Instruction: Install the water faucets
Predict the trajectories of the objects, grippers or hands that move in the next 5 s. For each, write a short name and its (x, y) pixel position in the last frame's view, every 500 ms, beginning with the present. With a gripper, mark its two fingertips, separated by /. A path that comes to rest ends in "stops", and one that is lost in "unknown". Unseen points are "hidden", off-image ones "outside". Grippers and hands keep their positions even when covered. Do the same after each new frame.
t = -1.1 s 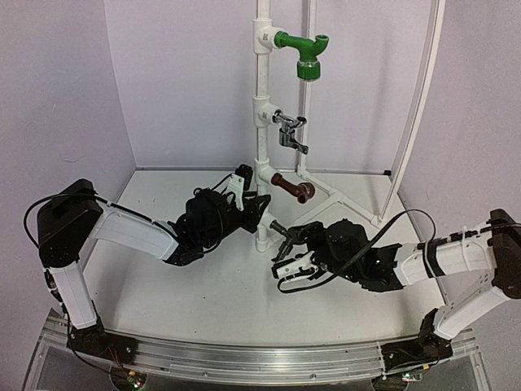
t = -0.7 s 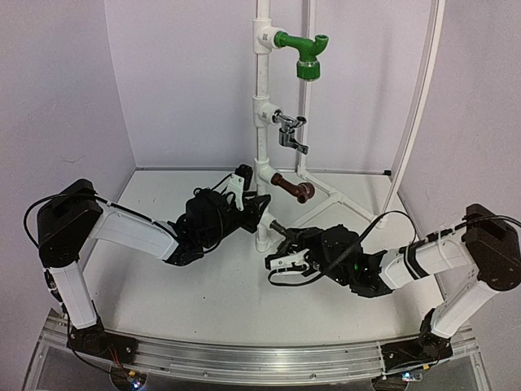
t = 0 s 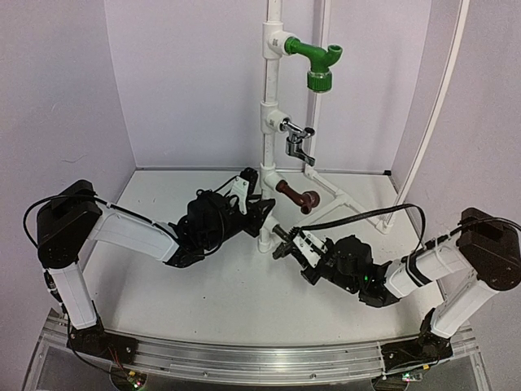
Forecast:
dark gray metal faucet: (285, 243) (287, 231) (294, 231) (297, 236) (298, 237) (298, 238) (298, 238) (298, 238) (298, 238) (297, 242) (294, 244)
green plastic faucet: (317, 63) (296, 53) (294, 51) (308, 54) (314, 56) stops
chrome faucet: (297, 141) (285, 132) (285, 130) (294, 133) (298, 135) stops
robot's right gripper: (289, 250)/(294, 244) (285, 246)/(289, 246) (290, 243)/(299, 252) (288, 242)/(308, 238) (307, 227)/(309, 232) (303, 232)/(319, 241) (304, 264)/(320, 230) (292, 252)/(304, 220) (289, 244)/(302, 228) (292, 239)/(309, 234) (288, 241)/(301, 234)

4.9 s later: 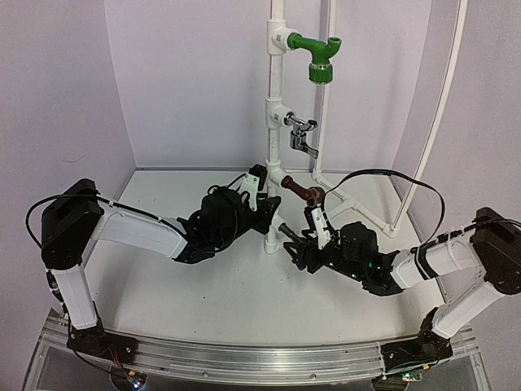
white pipe frame: (327, 140) (330, 142) (334, 142) (335, 142) (335, 142) (336, 142) stops
robot's left gripper: (269, 198)/(277, 202) (269, 198)/(278, 202) (273, 201)/(281, 204) (273, 201)/(281, 205) (273, 201)/(281, 205) (273, 201)/(281, 205) (272, 200)/(280, 204) (271, 199)/(279, 203) (271, 199)/(279, 203) (261, 209)/(277, 215) (223, 200)/(253, 207)
robot's right gripper: (285, 245)/(301, 234) (289, 237)/(293, 238) (307, 221)/(310, 237) (303, 249)/(319, 222) (298, 279)/(301, 249) (291, 260)/(295, 242) (284, 257)/(294, 239) (289, 240)/(299, 235) (304, 236)/(327, 231) (337, 226)/(367, 218) (362, 210)/(393, 204)

